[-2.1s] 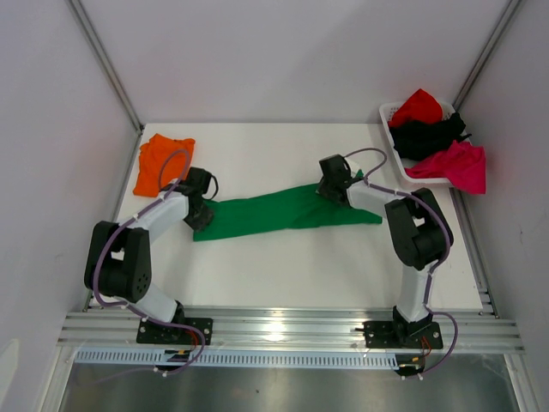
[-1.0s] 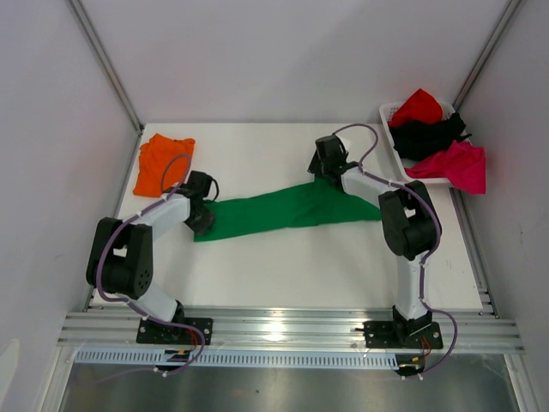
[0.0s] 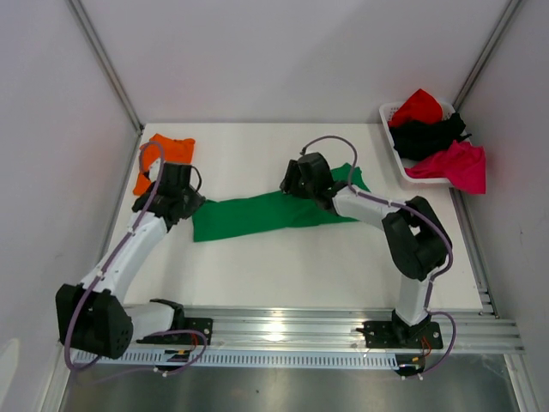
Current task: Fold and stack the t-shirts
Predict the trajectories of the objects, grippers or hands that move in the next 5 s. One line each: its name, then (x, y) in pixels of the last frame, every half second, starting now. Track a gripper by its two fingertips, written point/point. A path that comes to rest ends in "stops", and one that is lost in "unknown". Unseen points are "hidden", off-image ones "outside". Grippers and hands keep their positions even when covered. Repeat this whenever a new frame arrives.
green t-shirt: (295, 204) (293, 204) (295, 204) (301, 210) (305, 221) (305, 227) (305, 227) (305, 227) (305, 227) (305, 226) (300, 223)
robot's left gripper: (194, 206)/(200, 200) (196, 188)/(207, 180) (188, 179)/(203, 173) (189, 179)/(204, 173) (189, 179)/(205, 173) (190, 179)/(206, 172) (191, 178)/(206, 172) (189, 179)/(205, 173) (186, 181)/(202, 175) (181, 182)/(198, 176) (177, 183)/(194, 176)
robot's right gripper: (281, 186)/(294, 188) (239, 210)/(249, 211) (222, 219)/(232, 220) (238, 235)/(248, 236) (269, 263)/(281, 263) (297, 268)/(310, 268) (330, 211)/(345, 218) (351, 186)/(363, 193) (343, 174)/(354, 181) (346, 180)/(357, 188) (329, 169)/(340, 175)

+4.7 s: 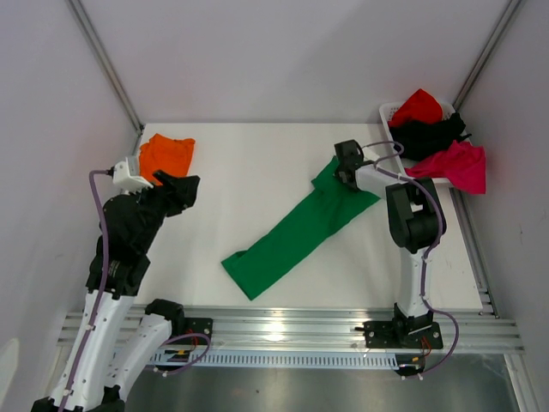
green t-shirt: (305, 225) (290, 223) (266, 225) stops
robot's left gripper: (180, 182)/(197, 176) (172, 185)/(190, 179) (164, 192)/(183, 184) (167, 193)/(185, 186) (175, 193)/(194, 187) (180, 192)/(198, 186) (183, 191)/(201, 185) (185, 190)/(203, 184) (184, 190)/(202, 184) (184, 190)/(201, 184) (188, 190)/(205, 185)
robot's right gripper: (342, 177)/(353, 184) (310, 161)/(321, 165) (254, 170)/(265, 170) (251, 174)/(261, 174) (256, 160)/(266, 160) (261, 214)/(272, 215) (256, 252)/(267, 252) (255, 266)/(265, 267) (253, 274)/(264, 274) (260, 273)/(272, 274) (261, 267)/(272, 267)

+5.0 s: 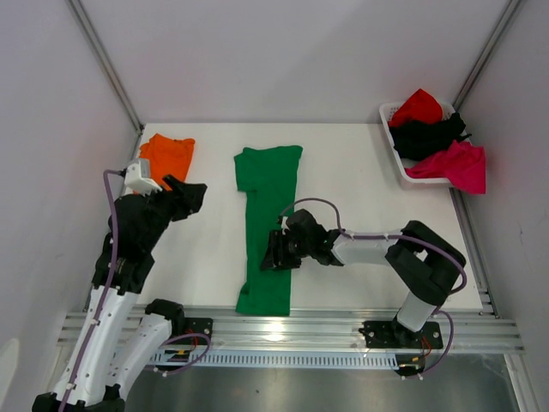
robot's left gripper: (188, 190)/(205, 185) (213, 217)/(227, 213) (220, 247)/(231, 243) (224, 257)/(234, 252) (222, 260)/(233, 255) (221, 260)/(232, 254) (221, 259)/(232, 254) stops
robot's right gripper: (261, 267)/(272, 267) (274, 263)/(286, 263) (290, 301)/(300, 303) (287, 316)/(297, 318) (274, 318)/(282, 319) (284, 310)/(295, 311) (283, 311)/(295, 311) (277, 295)/(289, 295) (285, 301)/(297, 301) (278, 301)/(290, 301) (279, 306)/(291, 306)

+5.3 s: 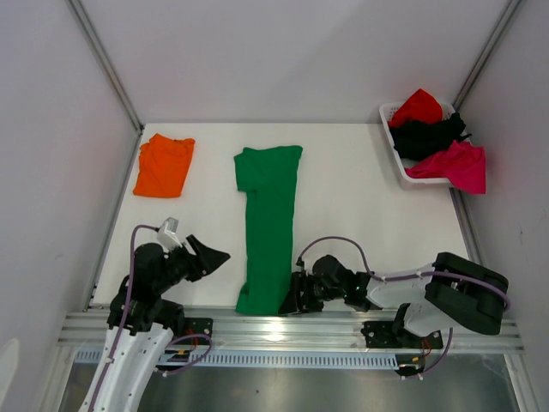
robot's left gripper: (217, 260)/(228, 255) (217, 260)/(228, 255) (217, 260)/(228, 255) (228, 275)/(237, 268) (234, 276)/(242, 270) (233, 286)/(241, 277) (225, 295)/(236, 285) (246, 270)/(253, 266) (254, 289)/(262, 286) (251, 282)/(257, 279) (244, 290)/(254, 284)

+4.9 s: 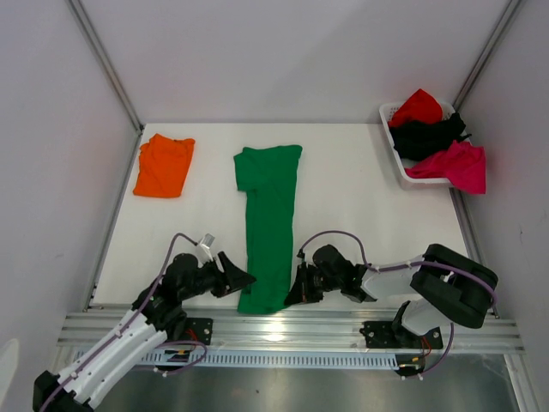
robot's left gripper: (246, 285)/(255, 279) (241, 293)/(251, 287) (238, 300)/(249, 293) (234, 313)/(246, 305) (240, 304)/(251, 297) (240, 304)/(252, 298) (239, 306)/(251, 299) (239, 310)/(251, 304) (243, 306)/(256, 300) stops

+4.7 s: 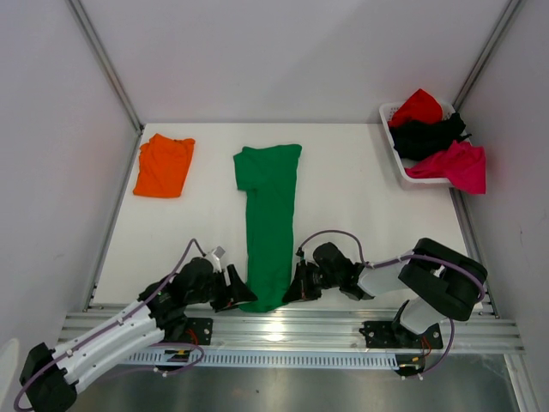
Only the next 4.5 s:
green t-shirt: (269, 222) (269, 222) (269, 222) (269, 219) (269, 212) (270, 205) (270, 200) (271, 196) (272, 192) (272, 190)
robot's left gripper: (242, 304)/(256, 298) (245, 304)/(259, 298) (250, 303)/(251, 303) (250, 300)/(250, 300) (253, 290)/(253, 290) (257, 275)/(257, 275) (259, 265)/(259, 265) (261, 249)/(261, 249) (258, 232)/(258, 232) (262, 223)/(262, 223)
robot's right gripper: (283, 300)/(283, 300) (283, 300)/(283, 300) (283, 300)/(283, 300) (283, 295)/(283, 295) (291, 278)/(291, 278) (294, 264)/(294, 264) (293, 252)/(293, 252) (290, 242)/(290, 242) (288, 233)/(288, 233) (291, 223)/(291, 223)

